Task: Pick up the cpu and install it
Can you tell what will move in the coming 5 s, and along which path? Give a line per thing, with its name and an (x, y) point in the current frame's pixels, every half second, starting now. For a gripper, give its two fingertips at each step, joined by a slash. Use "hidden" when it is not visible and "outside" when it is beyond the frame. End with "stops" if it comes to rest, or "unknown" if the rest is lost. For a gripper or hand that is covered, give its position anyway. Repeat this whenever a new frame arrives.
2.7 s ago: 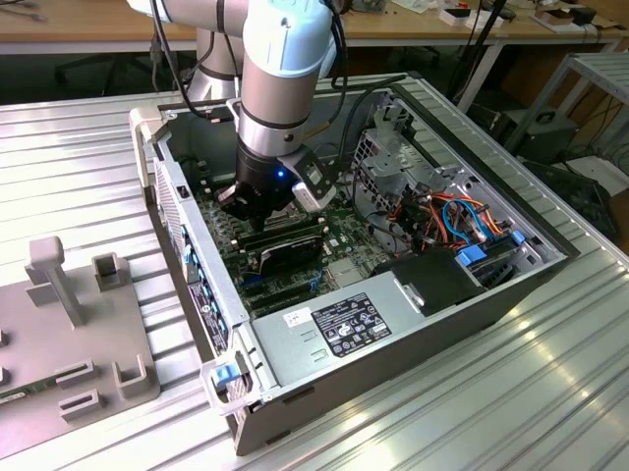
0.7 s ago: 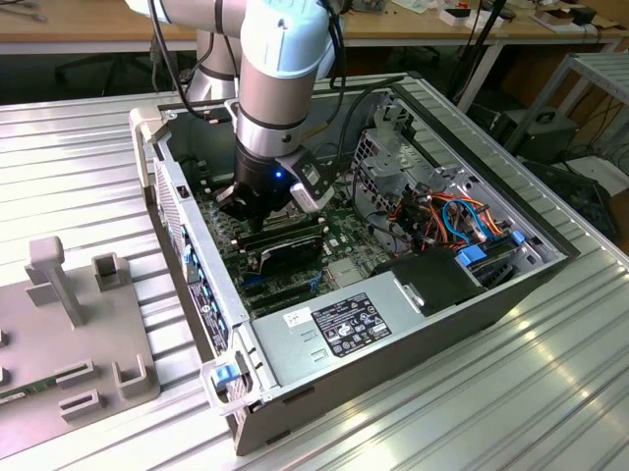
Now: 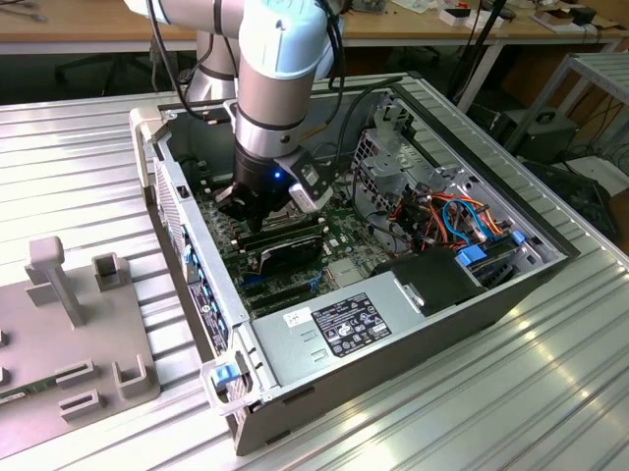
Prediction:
gripper: (254, 227)/(254, 228) (254, 228)/(254, 228) (254, 228)/(254, 228) (254, 228)/(254, 228) (255, 223)/(254, 223) (260, 217)/(260, 217) (268, 215)/(268, 215) (273, 213)/(273, 214) (276, 212)/(275, 212) (276, 208)/(275, 208) (274, 204)/(274, 204)

